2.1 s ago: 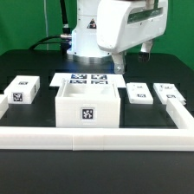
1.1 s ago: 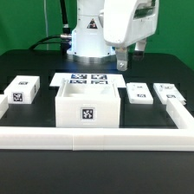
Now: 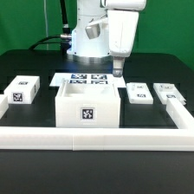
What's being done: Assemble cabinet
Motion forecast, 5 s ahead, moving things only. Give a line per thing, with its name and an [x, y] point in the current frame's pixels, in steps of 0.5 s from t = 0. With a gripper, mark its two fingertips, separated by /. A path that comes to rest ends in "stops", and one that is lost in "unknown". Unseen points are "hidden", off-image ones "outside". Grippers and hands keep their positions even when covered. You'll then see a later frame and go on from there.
white cabinet body: [88, 104] [88, 104] [88, 104] [88, 104] [90, 103] [87, 102] [99, 105] [109, 107] [138, 110] [150, 112] [150, 114]
gripper: [118, 76]/[117, 67] [111, 79]/[109, 71] [104, 84]/[103, 75] [101, 94]/[101, 83] [101, 93]/[101, 88] [101, 91]/[101, 90] [112, 92]/[112, 92] [122, 94]/[122, 94] [146, 99]/[146, 98] [157, 101]/[156, 100] [158, 104]/[154, 98]

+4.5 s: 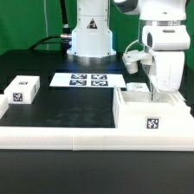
white cabinet door: [169, 94] [169, 94] [169, 94] [169, 94] [169, 94] [169, 94] [169, 94] [169, 94] [170, 95] [168, 84] [154, 78]
gripper: [157, 101]/[156, 100] [158, 104]/[154, 98] [160, 107]/[152, 95] [165, 84]/[158, 75] [165, 81]/[159, 73] [178, 86]/[171, 78] [176, 95]/[169, 85] [173, 93]/[170, 88] [172, 91]/[171, 90] [171, 81]/[171, 80] [153, 72]/[152, 71]

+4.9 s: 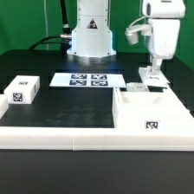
white cabinet door: [154, 77] [154, 84] [155, 86] [155, 85] [152, 83] [151, 81] [153, 80] [154, 80] [155, 81] [153, 84] [149, 86]
gripper: [157, 72]/[156, 71] [153, 73]/[152, 72] [159, 83]/[159, 82] [159, 81]/[158, 81] [155, 77]/[154, 76] [157, 75]/[157, 74] [158, 75]/[157, 74] [159, 76]/[159, 75] [159, 77]/[159, 76] [155, 81]/[155, 80] [154, 81]/[154, 80]

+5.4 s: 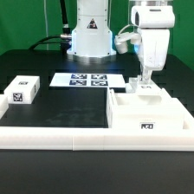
white cabinet body: [144, 115] [143, 114] [142, 114] [142, 115] stops
white cabinet door: [145, 86] [146, 87] [147, 89] [147, 92] [151, 101] [152, 103] stops
gripper: [147, 81]/[147, 80] [146, 81]/[146, 80] [149, 83]/[148, 82] [149, 87]/[148, 86] [153, 96]/[152, 94] [154, 98]/[152, 95] [157, 103]/[149, 91] [157, 84]/[149, 74] [152, 74]/[146, 66] [147, 79]/[142, 71] [142, 84]/[138, 74]

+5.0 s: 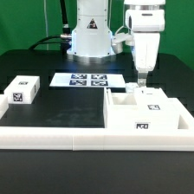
white cabinet door: [139, 93] [139, 94] [139, 94] [138, 93] [132, 86] [127, 78] [123, 75] [121, 78] [121, 79] [120, 79] [119, 80]
gripper: [142, 84]/[138, 74] [142, 90]/[138, 79] [140, 89]/[139, 86] [140, 88]/[140, 87] [139, 83]/[138, 82] [135, 68]/[135, 67] [125, 67]/[124, 66] [124, 70]/[123, 69] [123, 71]/[123, 70] [121, 71]/[121, 70] [122, 73]/[122, 72]

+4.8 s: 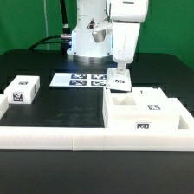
white cabinet body: [140, 115] [140, 115] [140, 115] [141, 115] [141, 115] [143, 115] [144, 115] [145, 115] [145, 115] [145, 115] [148, 115]
white cabinet door: [152, 103] [152, 103] [152, 103] [153, 103] [153, 103] [155, 103] [156, 103] [157, 103] [157, 103] [157, 103] [160, 103]
white cabinet door: [119, 80] [120, 81] [120, 81] [120, 82] [121, 83] [122, 84] [123, 85] [123, 86] [124, 87] [125, 89] [132, 100]
gripper: [121, 71]/[121, 71] [122, 73]/[122, 72] [122, 73]/[122, 72] [122, 74]/[122, 73] [123, 76]/[123, 75] [124, 75]/[124, 74] [125, 76]/[124, 75] [124, 77]/[124, 76] [124, 80]/[124, 79] [125, 81]/[125, 80] [132, 90]/[131, 89]

